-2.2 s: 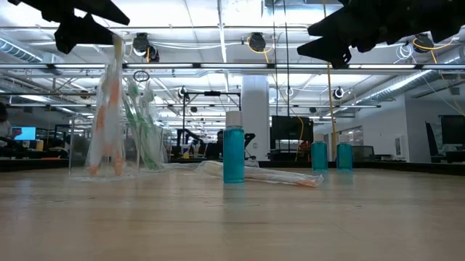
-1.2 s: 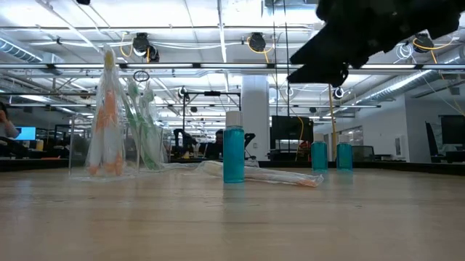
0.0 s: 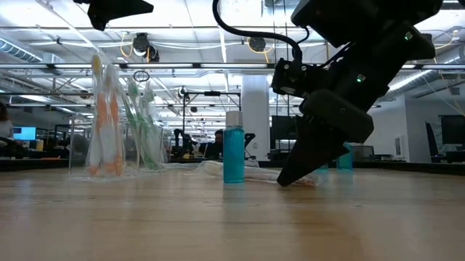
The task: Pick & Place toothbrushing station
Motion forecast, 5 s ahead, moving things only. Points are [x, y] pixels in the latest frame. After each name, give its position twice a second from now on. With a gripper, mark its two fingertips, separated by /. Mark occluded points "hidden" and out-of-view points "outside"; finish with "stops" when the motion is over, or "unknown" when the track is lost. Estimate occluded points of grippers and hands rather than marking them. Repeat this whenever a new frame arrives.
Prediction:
wrapped orange toothbrush: [260, 174] [262, 173] [269, 169] [265, 143] [259, 112] [260, 72] [269, 28] [273, 17] stops
robot's left gripper: [154, 8]/outside [154, 5]/outside [154, 6]/outside [154, 6]/outside [154, 6]/outside [154, 7]/outside [167, 16]/outside [205, 1]/outside outside outside outside
robot's right gripper: [307, 202]/[306, 189] [314, 202]/[312, 196] [308, 179]/[307, 177] [290, 145]/[290, 143] [285, 110]/[286, 110] [286, 87]/[286, 87] [292, 33]/[291, 34] [294, 30]/[293, 32] [294, 31]/[293, 32] [294, 32]/[293, 34] [294, 35]/[293, 37]

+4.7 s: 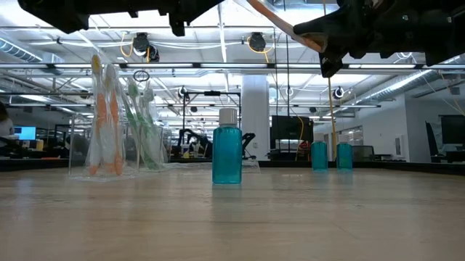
wrapped orange toothbrush: [273, 17] [273, 17] [273, 17] [272, 19] [225, 20] [158, 47] [116, 56] [112, 91] [117, 109] [119, 114] [116, 111]
robot's left gripper: outside outside outside outside outside [142, 9]/[142, 4] [112, 13]/[112, 9] [118, 44]/[119, 40] [130, 63]/[131, 60] [133, 70]/[133, 68] [127, 63]/[127, 50]
robot's right gripper: [294, 35]/[293, 37] [294, 35]/[293, 36] [294, 35]/[293, 37] [298, 27]/[293, 37] [306, 7]/[292, 40] [307, 16]/[293, 48] [307, 19]/[293, 50] [307, 20]/[293, 51] [307, 21]/[294, 52] stops

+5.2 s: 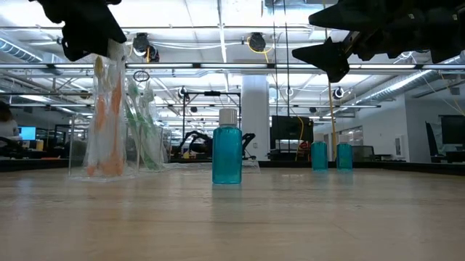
robot's left gripper: [126, 60]/[126, 44] [133, 11]/outside outside outside [136, 2]/outside [135, 6]/outside [135, 10]/outside stops
robot's right gripper: [308, 25]/[294, 55] [308, 25]/[294, 55] [309, 28]/[295, 58] [321, 54]/[316, 75] [316, 79]/[323, 89] [338, 115]/[354, 114] [349, 138]/[366, 134] [340, 151]/[356, 146] [338, 152]/[350, 148] [341, 151]/[348, 149] [338, 143]/[342, 142]

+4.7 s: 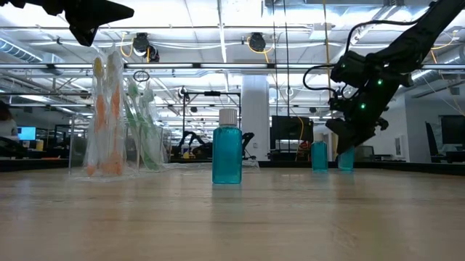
wrapped orange toothbrush: [113, 110] [113, 110] [113, 110] [115, 110] [127, 112] [133, 113] stops
wrapped orange toothbrush: [113, 117] [113, 117] [113, 117] [113, 116] [120, 112] stops
blue mouthwash bottle: [319, 153] [319, 153] [296, 162] [293, 165] stops
blue mouthwash bottle: [346, 153] [335, 145] [326, 120] [306, 77] [308, 84] [328, 110] [342, 135] [345, 148] stops
robot's left gripper: [134, 12]/outside [134, 12]/outside [134, 12]/outside [145, 29]/[143, 11] [191, 19]/outside [203, 14]/outside outside outside [189, 1]/outside [189, 1]/outside [188, 6]/outside
robot's right gripper: [341, 150]/[347, 149] [330, 140]/[334, 140] [322, 114]/[325, 116] [302, 69]/[302, 75] [300, 57]/[298, 65] [329, 117]/[328, 120] [335, 133]/[334, 134] [339, 147]/[338, 147] [342, 147]/[339, 148] [342, 132]/[337, 135] [392, 146]/[384, 146]

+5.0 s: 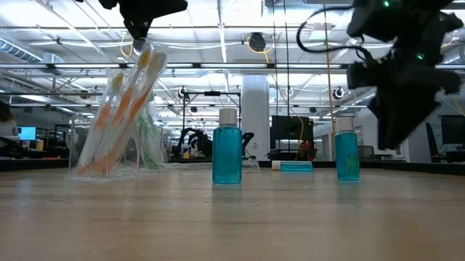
blue mouthwash bottle: [347, 149] [347, 149] [347, 149] [345, 149] [344, 149] [343, 148] [338, 141] [314, 108] [298, 91] stops
robot's left gripper: [188, 6]/outside [188, 6]/outside [188, 6]/outside [188, 5]/outside [188, 5]/outside [188, 6]/outside [189, 2]/outside [209, 4]/outside [258, 40]/[261, 25] [293, 53]/[300, 42] [284, 62]/[292, 51]
robot's right gripper: [392, 146]/[384, 146] [389, 185]/[380, 184] [377, 177]/[368, 178] [364, 172]/[356, 172] [359, 174]/[349, 174] [349, 178]/[341, 177] [343, 172]/[339, 172] [307, 136]/[304, 137] [295, 122]/[290, 124] stops

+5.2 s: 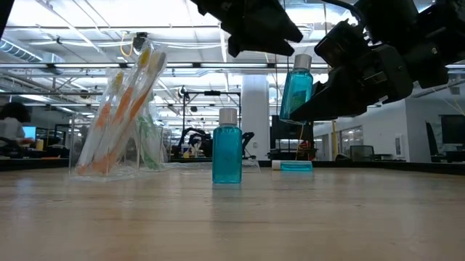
wrapped orange toothbrush: [133, 112] [133, 112] [133, 112] [133, 112] [133, 112] [132, 114] [133, 118] [132, 118] [126, 118] [125, 117] [124, 108]
wrapped orange toothbrush: [122, 109] [122, 109] [122, 109] [122, 109] [122, 109] [122, 109] [120, 109] [118, 108] [115, 109] [116, 109] [111, 100]
blue mouthwash bottle: [297, 90] [298, 91] [297, 91] [286, 79] [232, 33] [169, 60] [137, 95] [133, 115] [133, 132] [134, 139] [135, 142]
robot's left gripper: [290, 54]/[297, 42] [302, 68]/[311, 58] [302, 70]/[309, 62] [295, 59]/[299, 54] [229, 14]/[231, 10] [171, 42]/[173, 40] [138, 75]/[140, 74] [136, 95]/[138, 93] [138, 113]/[140, 111] [143, 119]/[145, 118] [142, 118]/[150, 111]
robot's right gripper: [294, 121]/[289, 122] [294, 121]/[290, 123] [294, 121]/[290, 123] [293, 118]/[289, 121] [298, 114]/[293, 117] [305, 91]/[299, 96] [311, 93]/[305, 98] stops

